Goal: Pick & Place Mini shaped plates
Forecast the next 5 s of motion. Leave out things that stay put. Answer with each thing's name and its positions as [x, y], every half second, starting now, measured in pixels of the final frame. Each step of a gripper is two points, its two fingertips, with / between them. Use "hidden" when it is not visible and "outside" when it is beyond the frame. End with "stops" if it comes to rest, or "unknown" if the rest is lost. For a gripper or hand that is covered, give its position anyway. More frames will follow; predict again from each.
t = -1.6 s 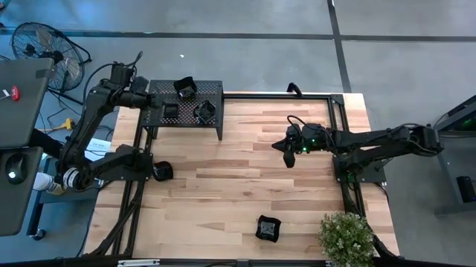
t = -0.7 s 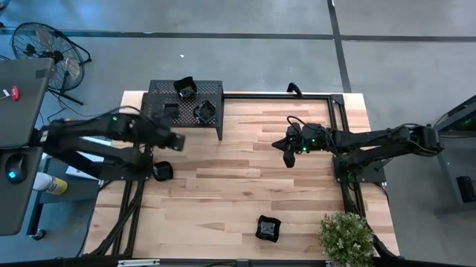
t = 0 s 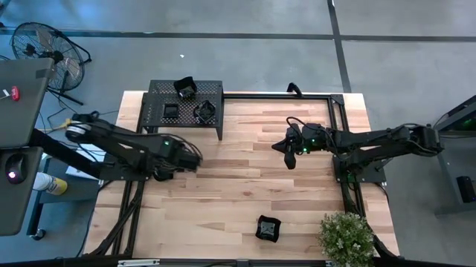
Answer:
small black plate: [163, 171] [166, 171] [169, 171] [189, 173] [194, 179] [196, 181] [196, 181] [196, 181] [198, 178] [199, 176] [198, 147]
robot's left gripper: [173, 168]/[177, 168] [170, 175]/[176, 175] [174, 175]/[175, 175] [196, 178]/[196, 178] [198, 186]/[201, 187] [195, 174]/[199, 176] [188, 182]/[192, 182] [185, 183]/[192, 182] [186, 183]/[192, 182] [190, 181]/[190, 181] [188, 147]/[188, 147]

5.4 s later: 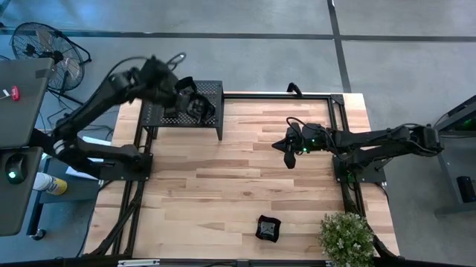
robot's left gripper: [186, 105]/[186, 105] [194, 101]/[194, 101] [194, 102]/[195, 103] [194, 101]/[195, 102] [229, 136]/[229, 136] [227, 158]/[227, 158] [222, 155]/[222, 155] [219, 160]/[219, 160] [202, 150]/[202, 150] [195, 149]/[195, 149] [196, 150]/[196, 150]
robot's right gripper: [271, 146]/[271, 146] [271, 146]/[271, 145] [271, 146]/[272, 146] [271, 148]/[271, 148] [275, 157]/[275, 157] [285, 194]/[285, 193] [272, 220]/[273, 214] [268, 222]/[268, 221] [261, 210]/[261, 209] [270, 224]/[270, 218] [268, 225]/[268, 225]

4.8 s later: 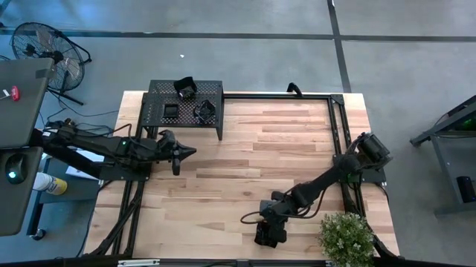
black square mini plate: [267, 235] [261, 233] [258, 233] [258, 234] [255, 233] [236, 198] [206, 175] [202, 174] [202, 174] [202, 174] [204, 177]
robot's left gripper: [196, 150]/[196, 150] [196, 150]/[196, 150] [196, 151]/[196, 151] [196, 151]/[196, 151] [196, 151]/[196, 151] [196, 151]/[196, 151] [195, 152]/[195, 152] [191, 155]/[191, 155] [195, 164]/[196, 166] [198, 164]/[201, 168] [204, 162]/[204, 162]
robot's right gripper: [269, 227]/[270, 223] [261, 220]/[261, 220] [265, 227]/[266, 222] [264, 228]/[266, 222] [262, 226]/[262, 226] [246, 197]/[246, 197] [214, 170]/[214, 169] [212, 165]/[214, 161] [232, 159]/[232, 158] [253, 145]/[253, 145] [256, 145]/[256, 145]

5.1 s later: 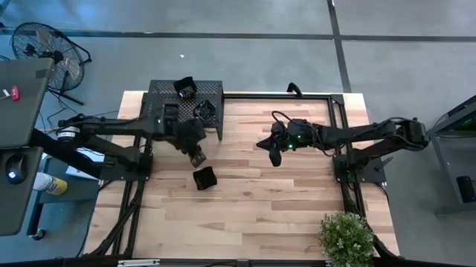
black square mini plate: [205, 178] [204, 178] [205, 171] [205, 138] [186, 92] [183, 83] [184, 84] stops
robot's left gripper: [203, 156]/[203, 156] [200, 166]/[202, 172] [202, 172]/[202, 172] [202, 129]/[202, 129] [179, 81]/[179, 81] [176, 77]/[176, 77] [176, 76]/[179, 78] [178, 75]/[178, 76] [175, 73]/[178, 75] [179, 76]/[183, 79] [180, 74]/[180, 74]

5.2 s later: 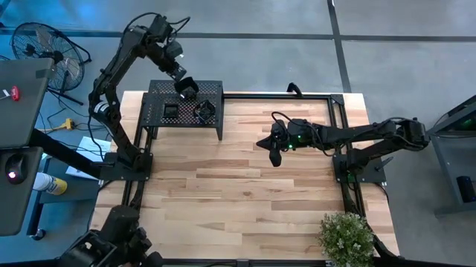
robot's left gripper: [180, 75]/[180, 75] [191, 76]/[191, 76] [226, 90]/[226, 90] [227, 124]/[227, 124] [226, 131]/[226, 131] [226, 128]/[226, 128] [214, 133]/[214, 133] [192, 135]/[192, 135] [189, 143]/[189, 143] [187, 136]/[187, 136] [188, 137]/[188, 137]
robot's right gripper: [256, 144]/[256, 144] [256, 144]/[256, 144] [260, 138]/[260, 138] [276, 132]/[276, 132] [289, 130]/[289, 130] [295, 126]/[295, 126] [308, 123]/[308, 122] stops

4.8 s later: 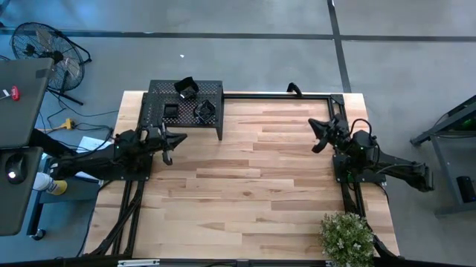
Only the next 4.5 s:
robot's left gripper: [188, 137]/[188, 137] [188, 137]/[188, 137] [188, 137]/[188, 137] [189, 142]/[189, 142] [183, 125]/[183, 125] stops
robot's right gripper: [308, 120]/[309, 120] [307, 122]/[307, 122] [303, 129]/[303, 129] [304, 126]/[304, 126] stops

